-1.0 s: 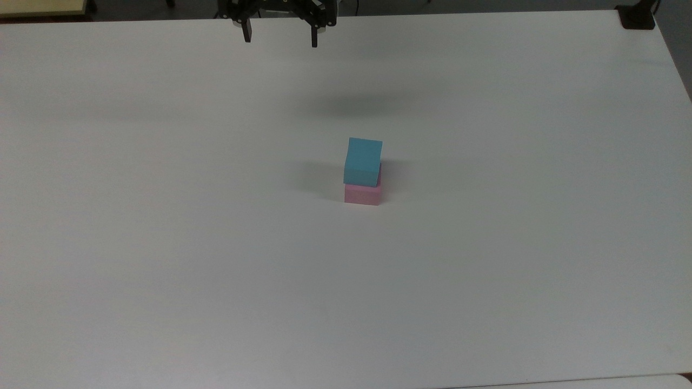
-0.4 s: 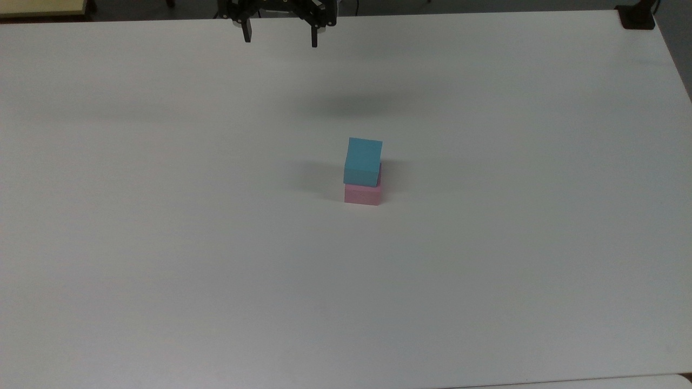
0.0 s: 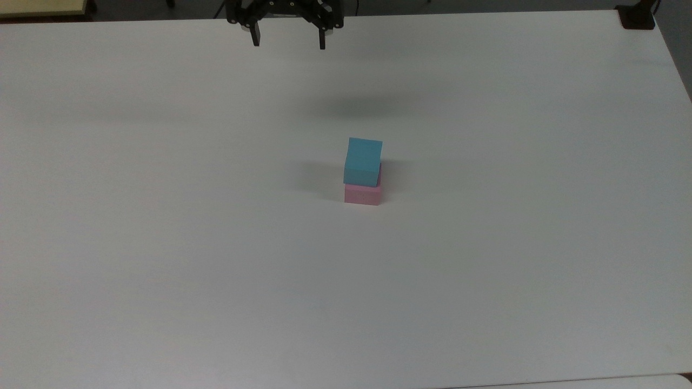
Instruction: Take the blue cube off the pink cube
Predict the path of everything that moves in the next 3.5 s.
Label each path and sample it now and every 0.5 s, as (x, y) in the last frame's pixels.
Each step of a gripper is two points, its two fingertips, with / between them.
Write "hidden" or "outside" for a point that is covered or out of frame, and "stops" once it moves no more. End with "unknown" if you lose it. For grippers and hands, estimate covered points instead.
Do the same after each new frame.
blue cube: (363, 162) (363, 162) (363, 162) (363, 162) (361, 162) (289, 156) (247, 191) (242, 194)
gripper: (261, 42)/(322, 46) (307, 90)/(364, 93) (344, 137)/(395, 144) (342, 147)/(391, 155) (348, 158)/(378, 163) (272, 154)/(303, 156) (230, 185)/(260, 188) (218, 180)/(270, 184)

